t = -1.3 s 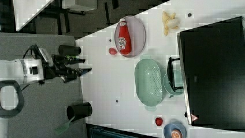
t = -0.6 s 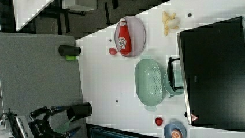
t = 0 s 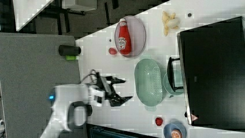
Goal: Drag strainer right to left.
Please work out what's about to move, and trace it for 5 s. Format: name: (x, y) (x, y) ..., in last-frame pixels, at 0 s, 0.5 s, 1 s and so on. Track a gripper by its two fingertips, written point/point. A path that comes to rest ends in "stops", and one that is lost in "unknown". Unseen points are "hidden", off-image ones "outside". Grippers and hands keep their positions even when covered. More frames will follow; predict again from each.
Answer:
green oval strainer: (149, 83) (149, 83) (148, 84) (145, 90) (141, 93) (134, 93) (127, 92) (121, 92) (115, 91) (110, 91) (107, 91)
black robot gripper: (126, 81)/(133, 97) (131, 73)/(137, 88) (135, 68)/(140, 83) (136, 72)/(141, 87) (135, 75)/(139, 89) (129, 75)/(132, 88) (124, 75)/(125, 88) (117, 75)/(119, 87) (111, 75)/(112, 88) (104, 76)/(107, 89) (100, 78)/(104, 92)

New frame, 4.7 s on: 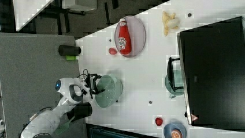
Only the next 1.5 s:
black robot gripper: (103, 77)/(105, 90) (97, 78)/(101, 91) (90, 76)/(94, 89) (82, 75)/(86, 87)

